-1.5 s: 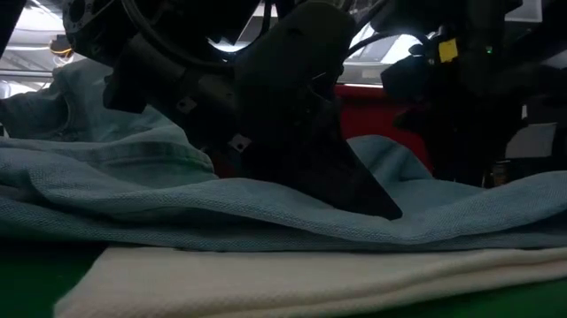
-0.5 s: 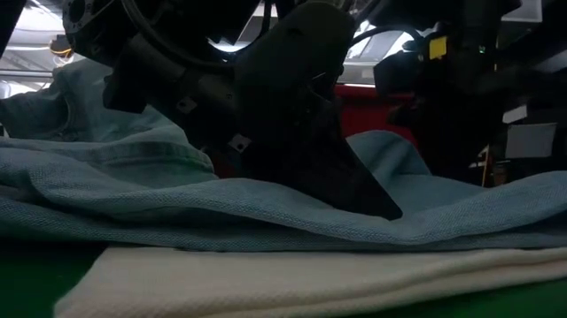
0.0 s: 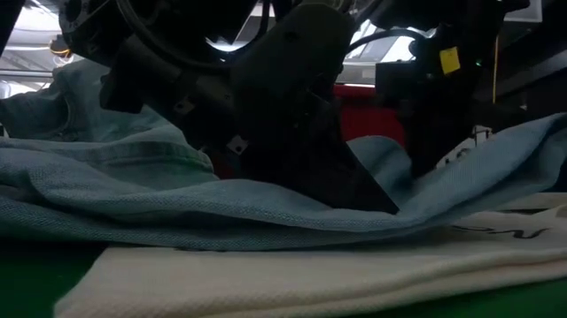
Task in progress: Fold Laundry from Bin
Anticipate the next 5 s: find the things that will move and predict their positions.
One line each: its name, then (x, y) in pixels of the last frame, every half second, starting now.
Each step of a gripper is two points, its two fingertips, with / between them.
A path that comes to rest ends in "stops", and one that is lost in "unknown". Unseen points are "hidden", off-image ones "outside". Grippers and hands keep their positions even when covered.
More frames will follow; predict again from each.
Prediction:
light blue jeans: (279, 187) (275, 192) (270, 196) (270, 196) (273, 198) (280, 205) (280, 205) (280, 206) (280, 206) (280, 208) (285, 207)
cream printed sweatshirt: (350, 265) (347, 265) (344, 265) (344, 265) (349, 265) (377, 269) (382, 269) (387, 269) (392, 269) (392, 269) (408, 268)
left gripper: (390, 216)/(398, 210) (385, 190)/(398, 180) (381, 163)/(399, 149) (255, 108)/(268, 101) (225, 181)/(237, 177) (195, 198)/(206, 194) (203, 183)/(214, 179) (210, 168)/(222, 163) (218, 154)/(230, 148) (206, 203)/(219, 200) (206, 163)/(217, 159)
right gripper: (414, 183)/(423, 181) (403, 158)/(416, 163) (392, 133)/(409, 144) (429, 117)/(461, 108) (470, 205)/(523, 205) (534, 215)/(565, 214) (519, 212)/(547, 211) (505, 209)/(529, 208) (490, 206)/(511, 205) (493, 208)/(505, 206) (487, 178)/(509, 181)

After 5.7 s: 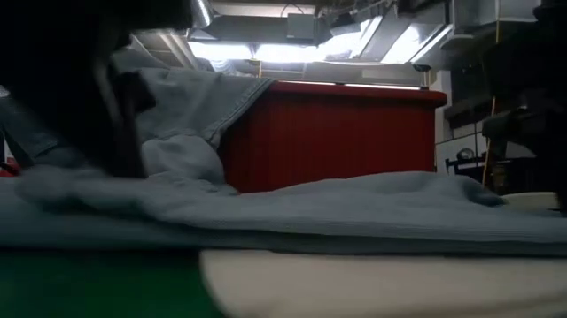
cream printed sweatshirt: (418, 269) (509, 274) (524, 272) (523, 272) (516, 272) (516, 272) (516, 272) (516, 272) (508, 272) (501, 272) (491, 269)
left gripper: (123, 185)/(144, 182) (124, 157)/(140, 151) outside outside outside outside outside outside outside outside (18, 172)/(38, 164)

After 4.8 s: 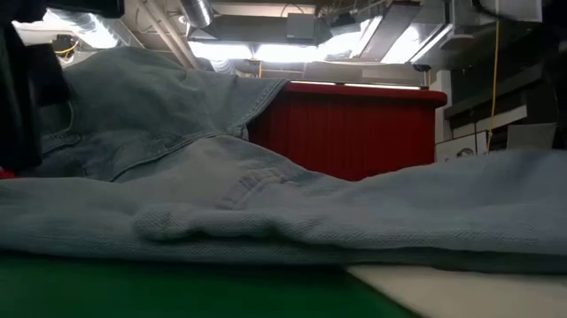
light blue jeans: (288, 208) (309, 192) (320, 181) (306, 182) (306, 188) (314, 187) (322, 186) (329, 170) (299, 163) (226, 163) (173, 182)
cream printed sweatshirt: (496, 272) (486, 265) (491, 267) (507, 273) (518, 278) (507, 269) (497, 260) (492, 256) (491, 254) stops
light blue denim jacket: (131, 115) (131, 115) (133, 114) (141, 113) (149, 116) stops

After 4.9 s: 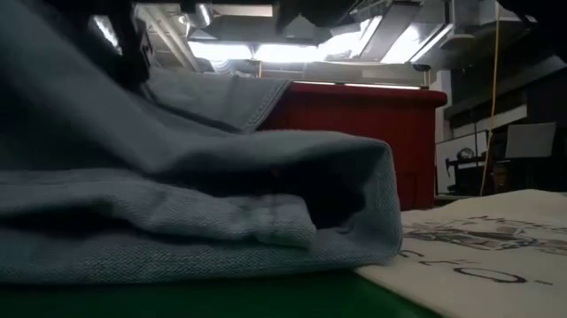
light blue jeans: (173, 181) (176, 190) (182, 200) (182, 202) (181, 204) stops
left gripper: outside outside outside outside outside outside outside outside outside (14, 79)/(26, 79) (37, 102)/(50, 100)
right gripper: outside outside outside outside (156, 145)/(169, 147) (181, 155)/(195, 158) (208, 161)/(223, 165) (192, 161)/(207, 166) (172, 155)/(189, 164) (147, 139)/(169, 149) (159, 152)/(177, 159)

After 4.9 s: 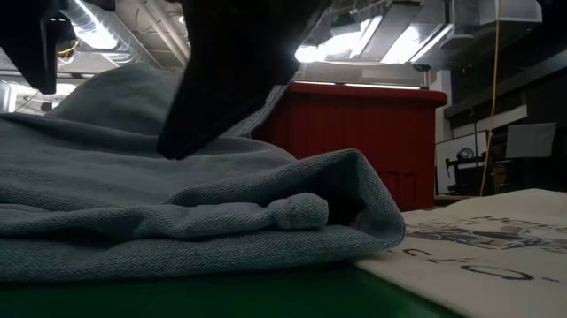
light blue jeans: (177, 203) (177, 206) (175, 212) (175, 212) (175, 212) (173, 212) (172, 210) (174, 208) (175, 208) (199, 210) (226, 221)
cream printed sweatshirt: (492, 251) (492, 251) (483, 249) (483, 249) (483, 249) (483, 249) (483, 249) (483, 249) (483, 249) (501, 253) (518, 261)
left gripper: (43, 94)/(54, 93) (13, 133)/(33, 131) (0, 155)/(30, 159) (0, 178)/(21, 177) (0, 164)/(8, 162) (0, 167)/(4, 165) (0, 171)/(5, 169) (0, 163)/(2, 161) outside outside outside
right gripper: (159, 152)/(176, 159) (163, 153)/(182, 159) (175, 200)/(191, 204) (175, 200)/(191, 204) (175, 200)/(191, 204) (174, 198)/(190, 202) (173, 187)/(187, 192) (194, 177)/(208, 182) (246, 177)/(261, 179) (260, 183)/(276, 185) (270, 162)/(287, 163)

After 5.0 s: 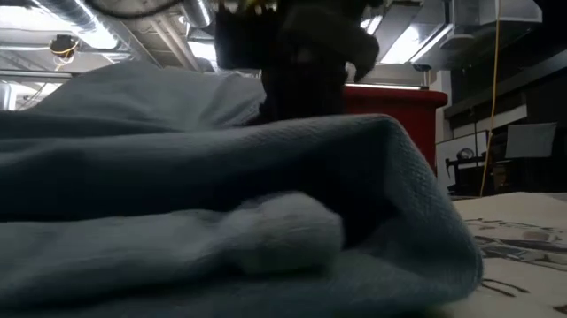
light blue jeans: (226, 221) (230, 221) (216, 221) (213, 221) (212, 221) (211, 221) (209, 220) stops
cream printed sweatshirt: (518, 261) (520, 261) (508, 258) (505, 258) (504, 258) (504, 257) (501, 256) (497, 253) stops
left gripper: outside outside outside (9, 136)/(24, 133) (42, 147)/(57, 144) (84, 161)/(98, 158) (116, 170)/(129, 167) (110, 164)/(122, 162) outside outside outside
right gripper: (270, 162)/(287, 163) (238, 143)/(252, 146) (232, 120)/(242, 125) (230, 123)/(239, 129) (244, 141)/(255, 145) (262, 161)/(276, 163) (262, 175)/(277, 177) (247, 181)/(262, 184) (248, 183)/(262, 185) (249, 179)/(263, 182) (250, 170)/(264, 173)

